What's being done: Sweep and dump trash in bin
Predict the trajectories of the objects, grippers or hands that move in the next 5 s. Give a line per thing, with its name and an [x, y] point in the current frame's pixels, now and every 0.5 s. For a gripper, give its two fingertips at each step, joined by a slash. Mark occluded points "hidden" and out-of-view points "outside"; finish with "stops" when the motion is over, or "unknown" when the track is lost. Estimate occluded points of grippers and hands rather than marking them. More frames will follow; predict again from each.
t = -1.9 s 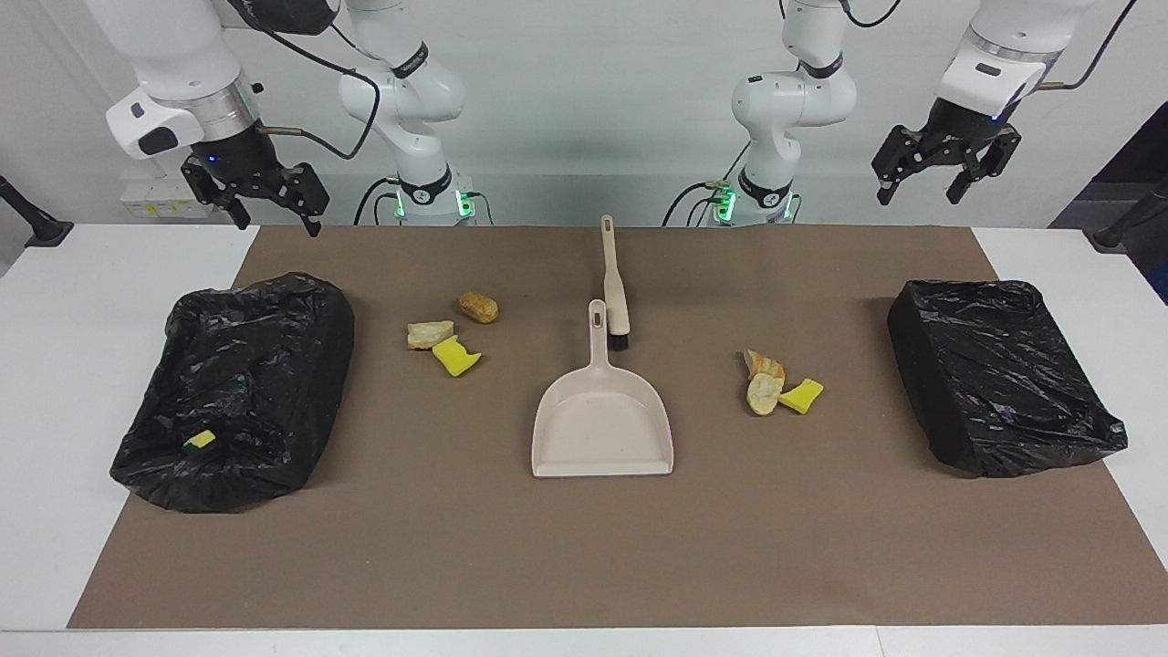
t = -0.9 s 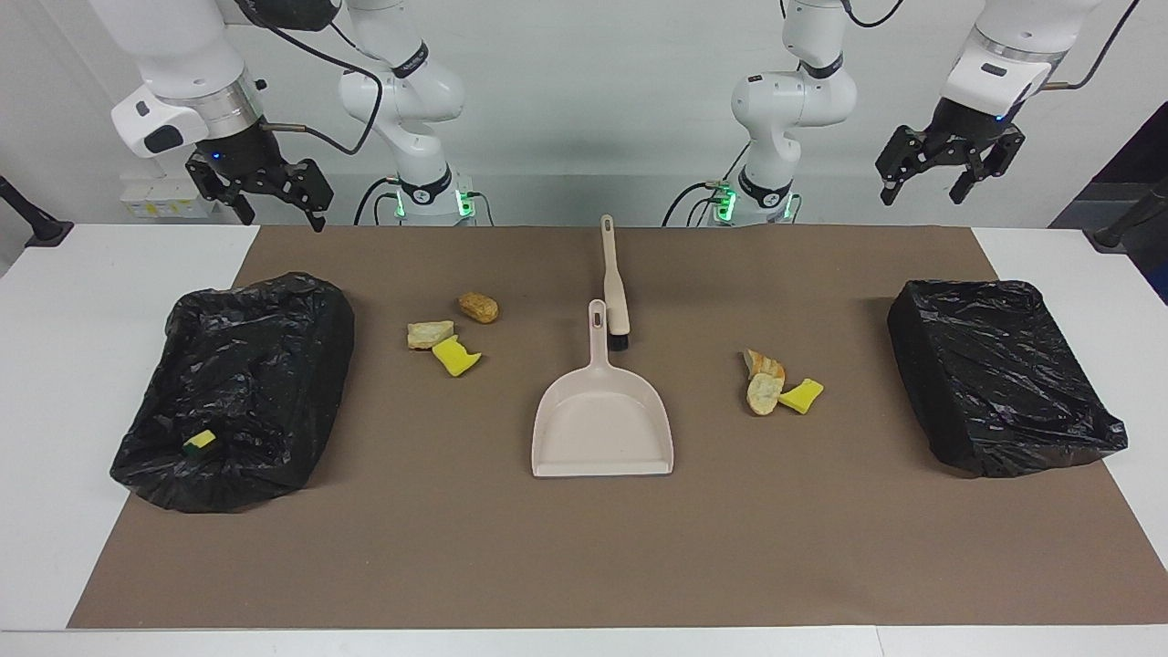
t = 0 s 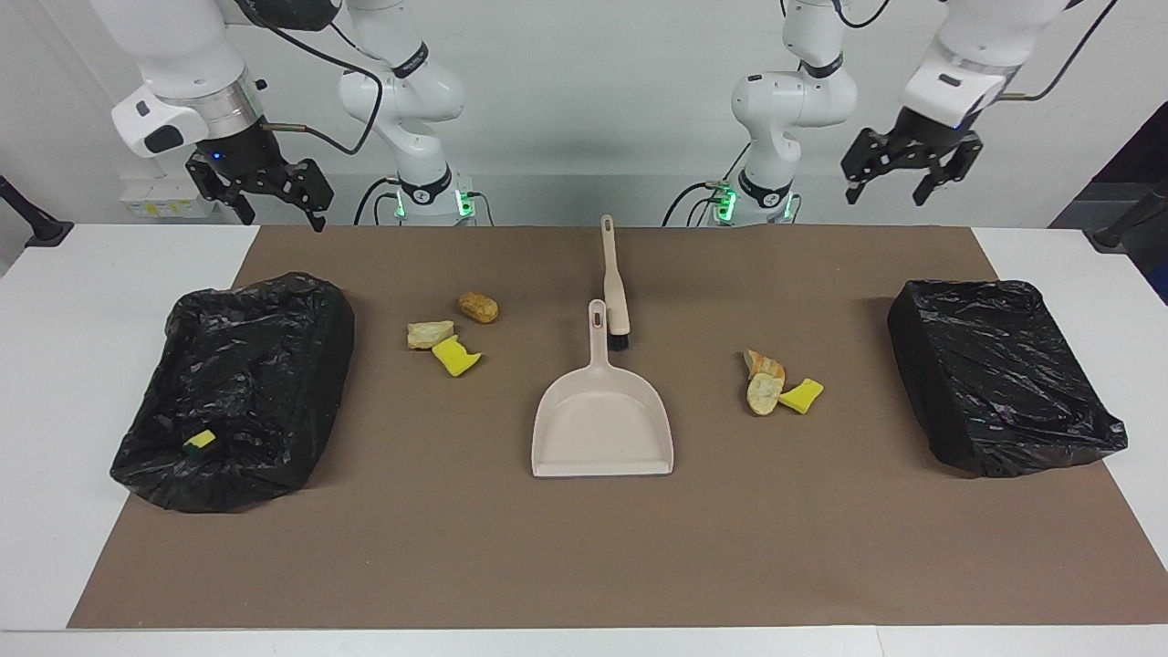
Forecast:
beige hand brush: [615, 292] [615, 292] [615, 292] [615, 292] [615, 292] [615, 292] [615, 292] [628, 294] [693, 307] [779, 333] [832, 362]
robot's left gripper: [865, 198]/[928, 198] [748, 240]/[805, 237] [640, 243]/[690, 240] [601, 249]/[646, 248] [595, 257]/[639, 257] [590, 259]/[633, 259] [593, 258]/[620, 258] [610, 264]/[622, 264] [672, 263]/[685, 262] [748, 276]/[762, 276] [808, 323]/[821, 323]
robot's right gripper: [252, 222]/[318, 228] [256, 216]/[321, 222] [314, 243]/[379, 242] [400, 303]/[461, 297] [484, 341]/[540, 339] [520, 351]/[575, 349] [545, 353]/[599, 351] [542, 355]/[595, 353] [557, 354]/[610, 352] [575, 340]/[622, 338] [574, 335]/[610, 334]

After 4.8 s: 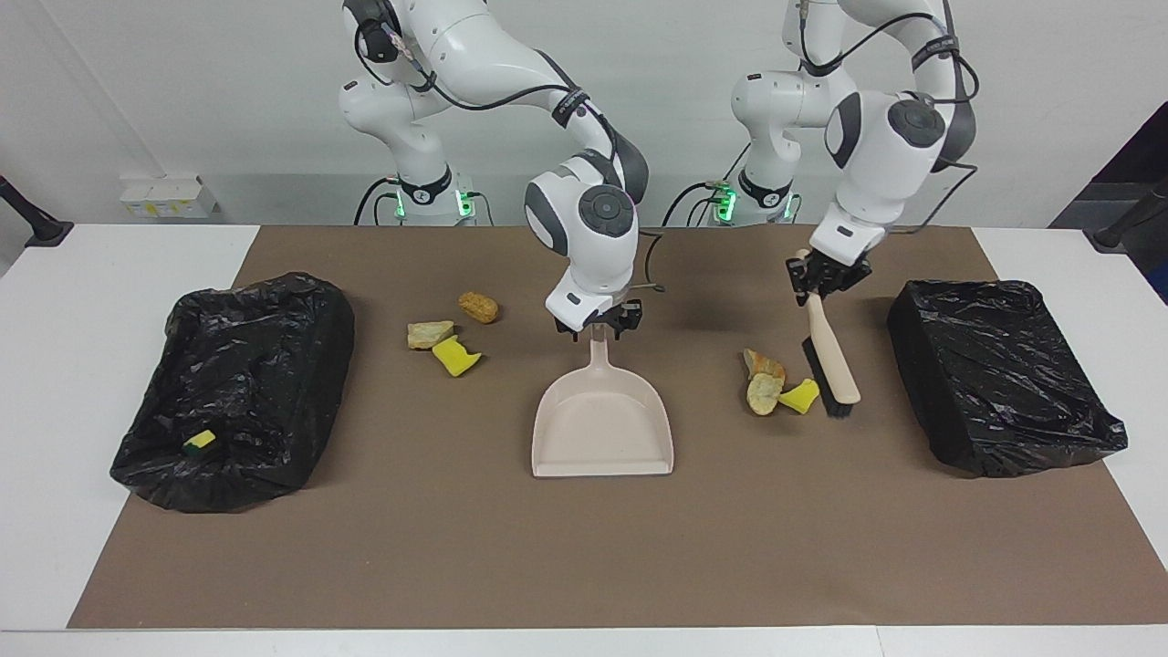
beige dustpan: [602, 412] [602, 412] [599, 412] [607, 412] [617, 411] [621, 385] [602, 371] [605, 364] [614, 361] stops
beige hand brush: [827, 347] [839, 381] [844, 390] [839, 384] [832, 376] [820, 368] [842, 375] [850, 380] [851, 382] [820, 379] [719, 353]
striped croissant piece: [765, 367] [765, 367] [765, 367] [765, 367] [765, 367] [754, 365] [754, 365] [754, 365] [754, 365] [754, 365] [722, 343]
cut croissant half: [763, 394] [763, 394] [763, 394] [764, 394] [765, 394] [763, 394] [765, 394] [765, 394] [765, 394] [764, 394] [677, 394]
yellow-green sponge piece: [801, 396] [800, 396] [802, 393] [804, 385] [805, 376] [788, 370] [796, 374] [800, 381] [800, 390] [790, 387] [698, 362]
robot's left gripper: [795, 300]/[809, 300] [809, 342]/[822, 341] [821, 348]/[834, 347] [815, 345]/[828, 344] [804, 329]/[817, 328] [794, 330]/[806, 329] [810, 331]/[823, 329] [815, 342]/[827, 339] [814, 337]/[825, 334] [774, 336]/[786, 333] [693, 315]/[704, 314]
robot's right gripper: [577, 339]/[615, 337] [580, 333]/[601, 332] [580, 332]/[600, 332] [579, 335]/[595, 334] [555, 330]/[571, 324] [534, 339]/[544, 326] [515, 354]/[519, 340] [528, 355]/[529, 341] stops

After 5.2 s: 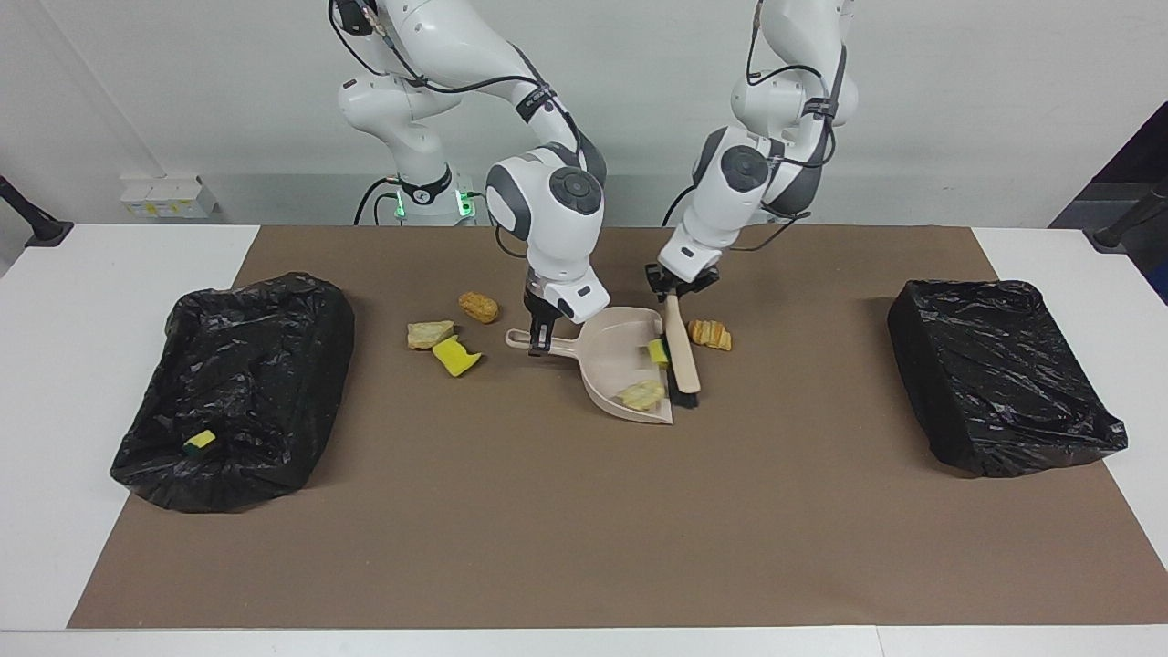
beige dustpan: [615, 360] [615, 360] [615, 360] [615, 360] [615, 360] [615, 360] [615, 360] [614, 360] [598, 366] [574, 370] [517, 369]
beige hand brush: [679, 343] [682, 329] [710, 312] [736, 302] [741, 307] [711, 318] [647, 319] [653, 323] [696, 318] [726, 309] [703, 290]
striped croissant piece: [708, 334] [708, 334] [708, 334] [708, 334] [708, 334] [692, 330] [652, 332] [643, 336] [628, 338] [607, 338] [558, 334]
cut croissant half: [641, 394] [633, 393] [630, 392] [630, 392] [630, 392] [630, 392] [630, 392] [627, 395] [610, 401] [585, 405] [528, 408]
yellow-green sponge piece: [659, 352] [655, 342] [690, 337] [717, 336] [717, 336] [691, 336] [628, 339] [610, 349] [593, 353] [569, 355] [517, 355]
robot's left gripper: [664, 304]/[676, 303] [638, 291]/[650, 290] [688, 278]/[699, 274] [704, 261]/[715, 257] [703, 281]/[713, 276] [664, 289]/[675, 286] [623, 284]/[634, 283] [629, 282]/[641, 281] [688, 287]/[701, 285] [706, 264]/[720, 263] [686, 250]/[700, 249]
robot's right gripper: [535, 355]/[536, 341] [535, 355]/[536, 341] [535, 355]/[536, 341] [535, 355]/[536, 341] [535, 355]/[536, 341] [535, 356]/[536, 341] [535, 356]/[536, 342] [535, 356]/[536, 342] [532, 357]/[533, 343] [486, 362]/[488, 347] [421, 364]/[425, 348]

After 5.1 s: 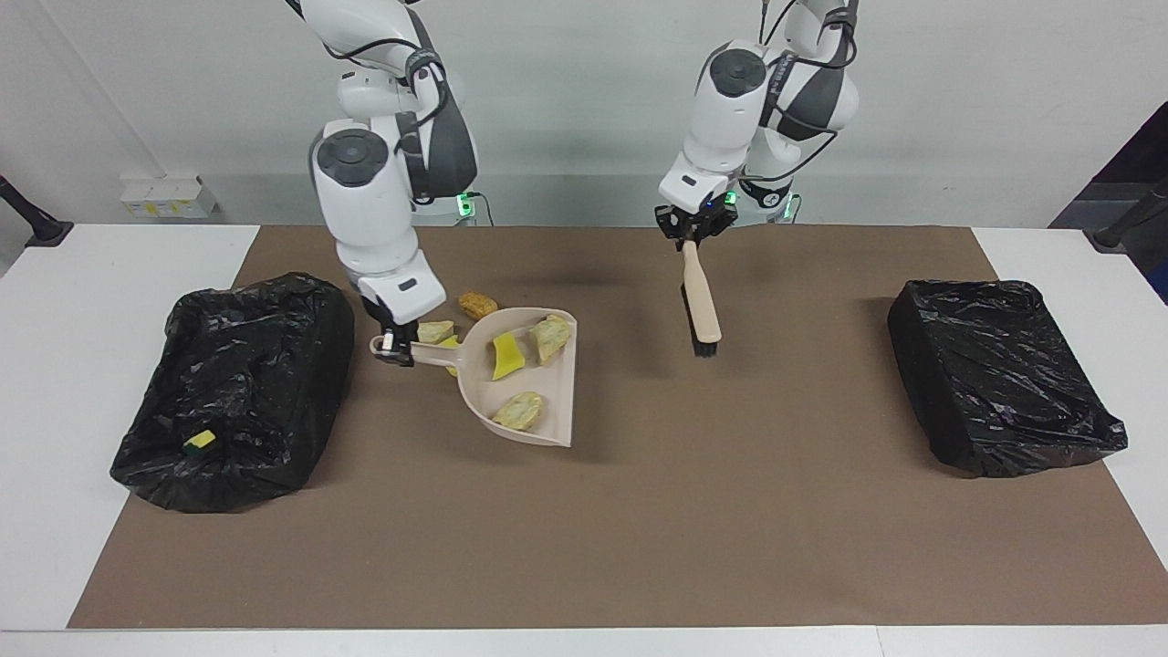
beige dustpan: [507, 370] [472, 370] [420, 340] [289, 332] [188, 326] [133, 310] [109, 293] [140, 305] [260, 328] [337, 355] [440, 403]
beige hand brush: [697, 288] [631, 288] [611, 287] [602, 296] stops
striped croissant piece: [549, 336] [519, 334] [469, 303] [347, 302] [252, 304] [247, 332] [254, 341] stops
cut croissant half: [518, 411] [479, 411] [425, 382] [289, 372] [185, 369] [197, 408] [210, 420] stops
yellow-green sponge piece: [507, 356] [473, 354] [422, 325] [296, 316] [197, 310] [168, 307] [191, 334] [201, 343] stops
robot's left gripper: [679, 250]/[693, 249] [615, 258]/[627, 257] [592, 257]/[603, 256] [582, 268]/[594, 267] [586, 275]/[598, 274] [589, 277]/[600, 276] [602, 298]/[645, 290] [678, 318]/[724, 307] [762, 318]/[813, 310] [828, 307]/[880, 298] [871, 260]/[929, 253]
robot's right gripper: [407, 365]/[412, 348] [368, 365]/[374, 348] [297, 331]/[305, 314] [172, 312]/[182, 295] [43, 280]/[59, 264] outside/[12, 239] outside [10, 231]/[28, 217] [153, 274]/[169, 260] [272, 289]/[291, 278] [399, 319]/[418, 314]

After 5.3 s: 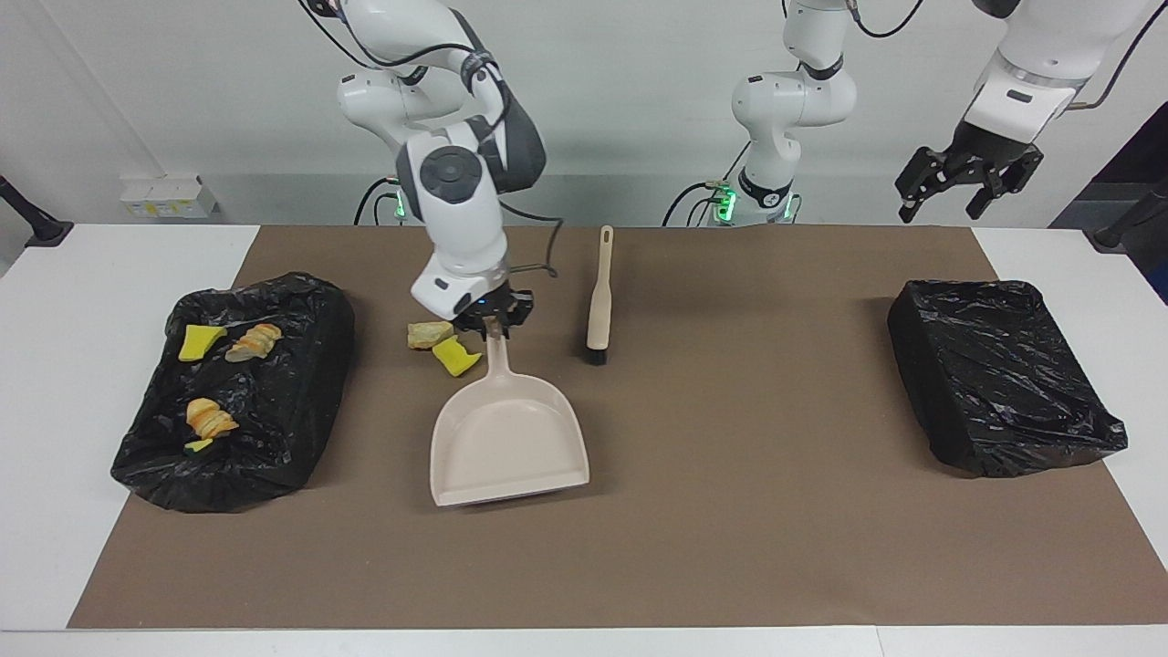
beige dustpan: [507, 434] [564, 441] [589, 445] stops
beige hand brush: [600, 305] [600, 305] [600, 305] [600, 305] [600, 305] [600, 305] [603, 304] [601, 299] [582, 284] [499, 281] [431, 289]
robot's left gripper: [908, 219]/[971, 215] [897, 217]/[961, 216] [892, 223]/[956, 225] [886, 223]/[950, 226] [889, 222]/[953, 225] [886, 236]/[951, 239] [826, 293]/[891, 298] [738, 327]/[799, 331] [640, 345]/[698, 347] [590, 361]/[644, 362] [568, 375]/[618, 375]
robot's right gripper: [485, 337]/[503, 335] [571, 345]/[588, 345] [566, 357]/[604, 357] [542, 313]/[594, 314] [564, 274]/[613, 274] [576, 265]/[619, 266] [585, 273]/[617, 273] [597, 268]/[609, 268] [563, 233]/[575, 236] [491, 242]/[503, 247] [446, 252]/[457, 258]

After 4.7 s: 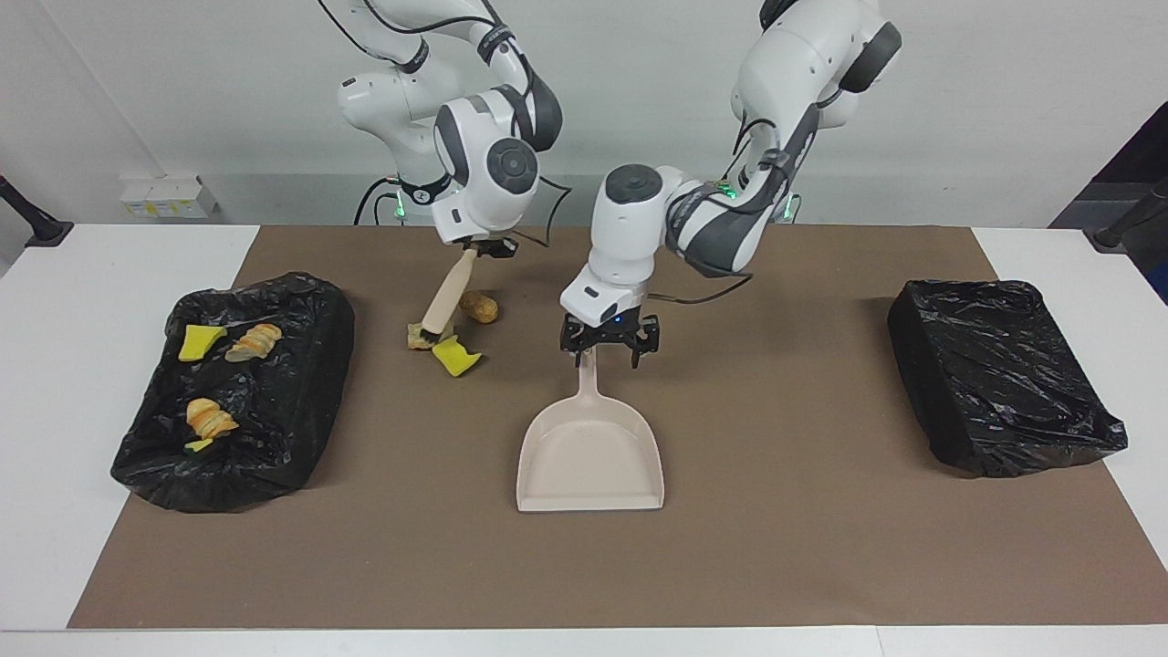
beige dustpan: [589, 445] [589, 445] [589, 445] [589, 445] [589, 446] [595, 445] [624, 431] [626, 404] [623, 368] stops
beige hand brush: [451, 288] [419, 290] [418, 294] [441, 299] [436, 294] [432, 306] [458, 304] [459, 296] [473, 263] [491, 290] [514, 321]
pale bread piece: [431, 334] [427, 334] [429, 338] [438, 344] [447, 349] [453, 348] [475, 347] [478, 347] [476, 349] [479, 356] [491, 390]
yellow sponge piece: [456, 356] [456, 356] [456, 356] [466, 363] [476, 369] [480, 370] [495, 376] [495, 376] [495, 376] [498, 385] [514, 426]
brown nugget: [478, 307] [478, 307] [478, 307] [479, 307] [480, 308] [482, 308] [491, 308] [491, 308] [493, 309] [510, 318] [538, 336]
robot's left gripper: [580, 363]/[632, 364] [567, 376]/[617, 376] [578, 382]/[601, 382] [581, 382]/[597, 382] [571, 377]/[609, 377] [603, 385]/[620, 388] [663, 360]/[677, 369] [681, 348]/[689, 361] [684, 337]/[690, 351] stops
robot's right gripper: [469, 247]/[481, 253] [435, 252]/[446, 259] [442, 264]/[453, 270] [459, 259]/[470, 264] [436, 260]/[448, 265] [450, 274]/[461, 278] [469, 270]/[481, 274] [464, 251]/[475, 255] [489, 222]/[500, 227] [508, 259]/[518, 264] [536, 286]/[547, 291]

